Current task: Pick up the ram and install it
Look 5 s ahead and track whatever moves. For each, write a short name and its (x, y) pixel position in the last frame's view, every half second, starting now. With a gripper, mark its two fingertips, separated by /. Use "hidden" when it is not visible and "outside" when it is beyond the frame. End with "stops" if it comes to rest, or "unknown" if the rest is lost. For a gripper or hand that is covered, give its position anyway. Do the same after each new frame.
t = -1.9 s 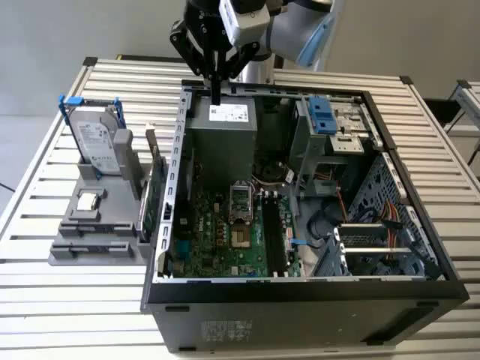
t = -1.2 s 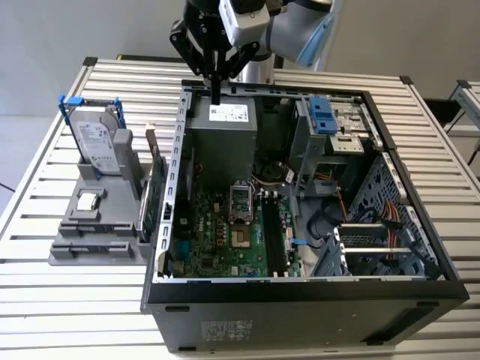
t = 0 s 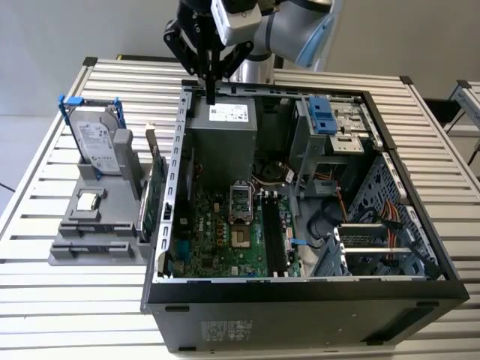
gripper: (209, 103)/(212, 103) (206, 103)/(209, 103) (203, 103)/(206, 103) (200, 103)/(203, 103) (198, 103)/(201, 103) (195, 103)/(198, 103) (193, 103)/(196, 103) (190, 103)/(193, 103) (187, 103)/(190, 103) (184, 103)/(186, 103) (180, 103)/(183, 103)

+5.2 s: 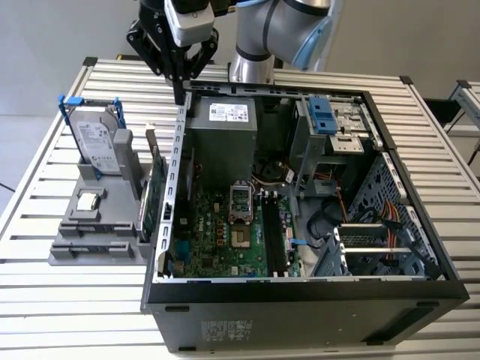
gripper: (179, 103)/(181, 103) (175, 104)/(178, 104) (172, 104)/(175, 104) (168, 104)/(171, 104) (166, 104)/(169, 104) (163, 104)/(166, 104) (160, 104)/(163, 104) (157, 104)/(160, 104) (154, 104)/(157, 104) (151, 104)/(155, 104) (148, 105)/(151, 105)

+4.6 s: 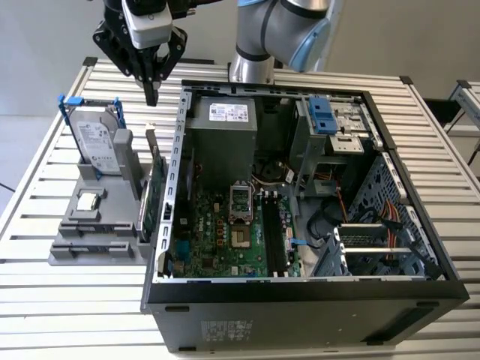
gripper: (150, 104)/(153, 104) (148, 105)/(150, 105) (146, 105)/(149, 105) (144, 105)/(147, 105) (141, 106)/(144, 106) (139, 106)/(142, 106) (137, 106)/(139, 106) (134, 106)/(137, 106) (130, 106)/(133, 106) (126, 106)/(129, 106) (123, 106)/(126, 106)

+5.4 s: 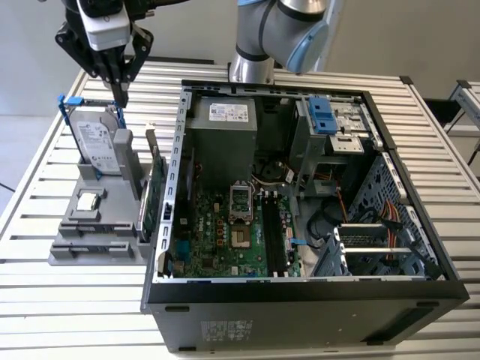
gripper: (120, 106)/(123, 106) (117, 106)/(120, 106) (113, 106)/(116, 106) (110, 106)/(113, 106) (107, 106)/(110, 106) (104, 106)/(107, 106) (101, 106)/(104, 106) (99, 106)/(102, 106) (96, 105)/(99, 105) (93, 105)/(96, 105) (90, 105)/(93, 105)

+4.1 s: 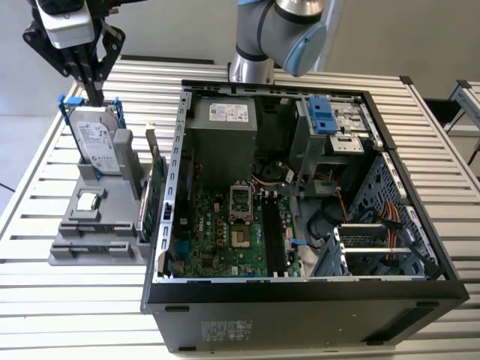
gripper: (95, 105)/(98, 105) (92, 105)/(95, 105) (89, 105)/(92, 105) (86, 105)/(89, 105) (83, 105)/(86, 105) (81, 105)/(84, 105) (78, 104)/(81, 104) (75, 104)/(78, 104) (72, 104)/(75, 104) stops

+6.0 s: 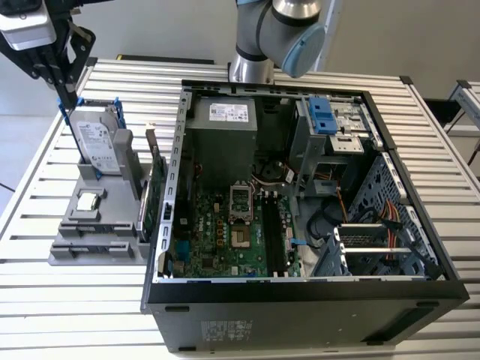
gripper: (69, 107)/(72, 107) (68, 109)/(71, 109) (67, 112)/(70, 112) (66, 114)/(69, 114) (64, 117)/(67, 117) (63, 120)/(66, 120) (61, 124)/(64, 124) (59, 128)/(62, 128) (56, 133)/(60, 133) (54, 137)/(58, 137) (53, 140)/(56, 140)

